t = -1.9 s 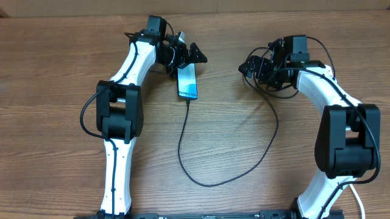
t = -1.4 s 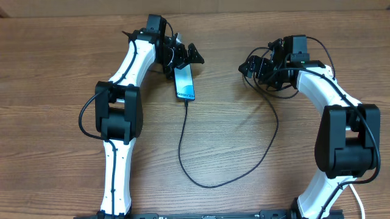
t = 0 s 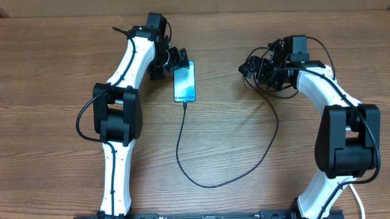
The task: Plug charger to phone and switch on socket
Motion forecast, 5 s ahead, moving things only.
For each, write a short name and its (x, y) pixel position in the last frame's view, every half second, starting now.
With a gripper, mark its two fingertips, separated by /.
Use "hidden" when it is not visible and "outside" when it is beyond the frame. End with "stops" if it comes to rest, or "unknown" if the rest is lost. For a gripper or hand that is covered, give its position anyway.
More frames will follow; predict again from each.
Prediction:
robot's left gripper: (163, 77)/(186, 68) (146, 66)/(172, 63) (138, 50)/(168, 47) stops
robot's right gripper: (241, 69)/(261, 77) (242, 69)/(262, 77) (242, 70)/(262, 78) (261, 66)/(281, 78) (313, 55)/(333, 72) (357, 65)/(376, 86) (344, 74)/(363, 93) (337, 71)/(355, 85) (328, 75)/(346, 87) (317, 72)/(336, 82) (317, 75)/(337, 86)

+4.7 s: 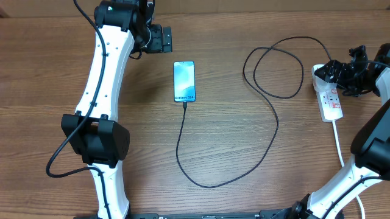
robot's right gripper: (316, 73)/(336, 83) (317, 75)/(337, 86) (317, 75)/(337, 87) (315, 76)/(335, 88) (313, 76)/(334, 87) (313, 76)/(333, 87) (313, 76)/(333, 87) (313, 77)/(333, 88) (312, 77)/(333, 88) (309, 79)/(328, 92) (310, 77)/(329, 92)

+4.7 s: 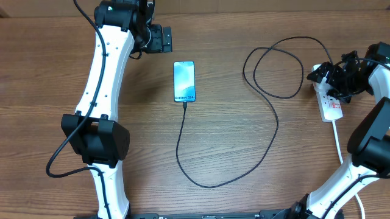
robot's left gripper: (138, 50)/(168, 47) (138, 50)/(168, 47) (138, 50)/(168, 47) (138, 50)/(168, 47) (138, 50)/(168, 47) (138, 50)/(168, 47) (138, 50)/(168, 47) (138, 49)/(168, 47) (139, 46)/(169, 43) (127, 66)/(158, 63) (109, 82)/(140, 78)
robot's right gripper: (309, 78)/(328, 92) (313, 76)/(332, 91) (317, 82)/(338, 99) (331, 76)/(355, 96) (342, 72)/(367, 94) stops

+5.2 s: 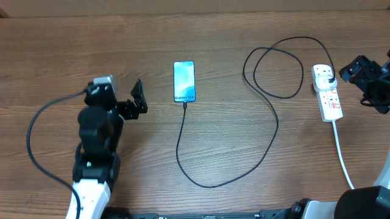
robot's left gripper: (107, 85)/(139, 82) (100, 98)/(134, 98) (102, 110)/(135, 110) (106, 122)/(138, 121) (107, 130)/(139, 129) (104, 128)/(137, 129) (104, 128)/(138, 129) (100, 128)/(134, 129) stops

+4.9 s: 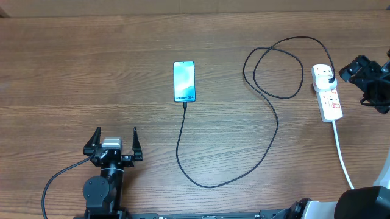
robot's right gripper: (342, 73)/(368, 94) (342, 73)/(368, 94) (342, 73)/(368, 94) (342, 73)/(368, 94) (342, 72)/(368, 94) (345, 52)/(373, 72) (335, 40)/(367, 52) (314, 74)/(346, 79) (304, 101)/(336, 103) (298, 113)/(329, 115) (294, 119)/(324, 122)

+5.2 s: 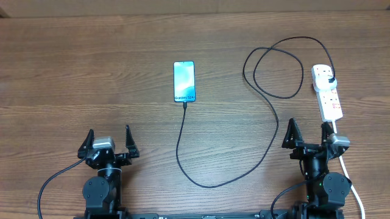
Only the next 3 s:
robot's right gripper: (293, 120)/(323, 123) (284, 123)/(317, 121) stops

